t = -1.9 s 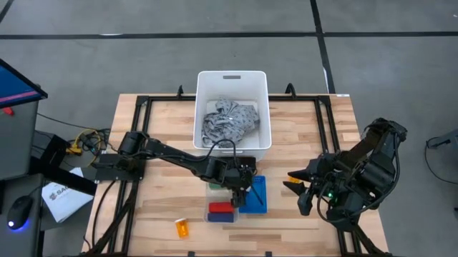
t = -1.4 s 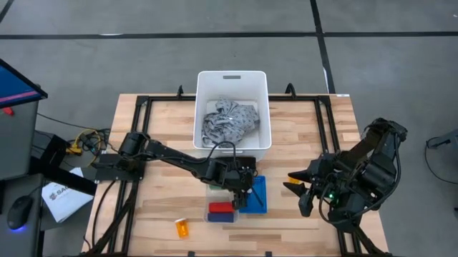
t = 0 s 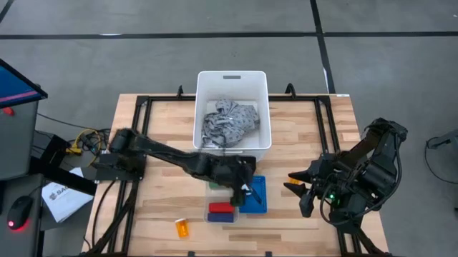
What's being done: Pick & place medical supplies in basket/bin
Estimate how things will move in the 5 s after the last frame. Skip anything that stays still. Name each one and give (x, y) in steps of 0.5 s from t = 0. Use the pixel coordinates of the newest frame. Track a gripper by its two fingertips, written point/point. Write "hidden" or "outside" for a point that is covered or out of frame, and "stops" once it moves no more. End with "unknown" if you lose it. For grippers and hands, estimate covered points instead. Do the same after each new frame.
orange pill bottle with white cap: (182, 228) (182, 228) (182, 228) (182, 228) (182, 228) (182, 228) (181, 228) (181, 229) (187, 228) (210, 221) (229, 214)
robot's left gripper: (249, 178)/(251, 192) (192, 206)/(197, 221) (163, 220)/(178, 223) (167, 221)/(182, 220) (172, 222)/(186, 220) (172, 223)/(186, 222) (174, 223)/(188, 222) (176, 223)/(185, 222) (178, 222)/(187, 223) (206, 211)/(209, 215) (242, 206)/(243, 216)

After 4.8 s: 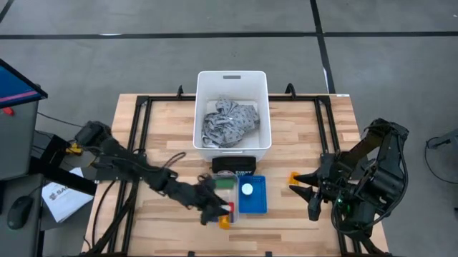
orange pill bottle with white cap: (225, 217) (236, 208) (246, 202) (249, 204) stops
robot's left gripper: (227, 206)/(228, 214) (249, 197)/(251, 208) (247, 193)/(250, 204) (248, 194)/(250, 206) (248, 193)/(250, 206) (247, 185)/(250, 199) (215, 153)/(220, 167) (203, 142)/(207, 156) stops
robot's right gripper: (289, 185)/(293, 178) (290, 189)/(294, 181) (292, 187)/(296, 179) (292, 186)/(296, 178) (292, 187)/(296, 179) (295, 191)/(300, 185) (281, 187)/(291, 186) (287, 178)/(298, 179) (289, 173)/(301, 175) (289, 173)/(299, 174) (274, 179)/(283, 179)

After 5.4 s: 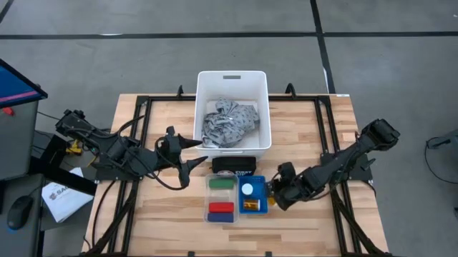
orange pill bottle with white cap: (273, 198) (273, 195) hidden (271, 193) hidden hidden hidden (263, 191) (258, 191) stops
robot's left gripper: (203, 142)/(208, 156) (203, 143)/(208, 156) (203, 143)/(208, 156) (203, 142)/(208, 155) (204, 142)/(209, 155) (205, 145)/(209, 157) (205, 145)/(209, 157) (205, 145)/(209, 157) (204, 149)/(207, 160) (191, 145)/(194, 156) (193, 143)/(194, 152)
robot's right gripper: (272, 184)/(277, 183) (278, 195)/(286, 192) (271, 191)/(280, 185) (270, 199)/(279, 193) (270, 192)/(279, 186) (275, 190)/(283, 185) (276, 190)/(283, 187) (263, 186)/(270, 185) (253, 183)/(262, 182) (255, 191)/(263, 188) (269, 187)/(277, 184)

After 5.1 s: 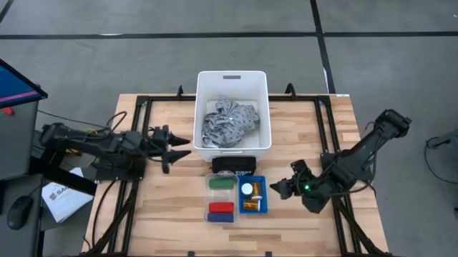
robot's left gripper: (191, 143)/(192, 152) (178, 145)/(177, 154) (176, 153)/(174, 163) (180, 152)/(179, 161) (182, 146)/(182, 155) stops
robot's right gripper: (270, 186)/(277, 184) (272, 182)/(279, 180) (273, 180)/(280, 178) (274, 178)/(281, 176) (273, 166)/(279, 159) (260, 167)/(258, 155) (278, 167)/(276, 155) (285, 164)/(283, 153) (286, 154)/(287, 143) stops

